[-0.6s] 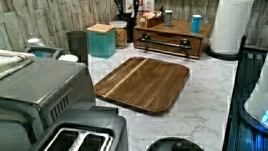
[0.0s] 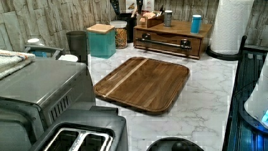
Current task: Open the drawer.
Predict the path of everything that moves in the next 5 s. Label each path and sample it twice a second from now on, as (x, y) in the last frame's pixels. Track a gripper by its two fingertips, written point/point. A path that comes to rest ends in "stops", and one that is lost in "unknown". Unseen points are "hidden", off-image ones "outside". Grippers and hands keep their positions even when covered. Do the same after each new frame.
black robot gripper: (118, 14)/(140, 13) (123, 16)/(140, 14) (128, 17)/(141, 15) (139, 23)/(150, 18) (150, 30)/(160, 22) (153, 36)/(161, 28) (152, 42)/(160, 34) (152, 46)/(159, 37) (152, 51)/(159, 42) (152, 55)/(159, 46) (152, 57)/(159, 47)

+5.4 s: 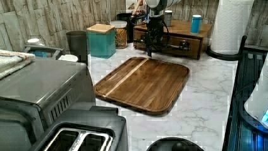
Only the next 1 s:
wooden drawer with metal handle: (167, 43) (165, 45) (160, 48)
black robot gripper: (150, 57)/(158, 48) (146, 59)/(155, 50) (139, 65)/(149, 55)

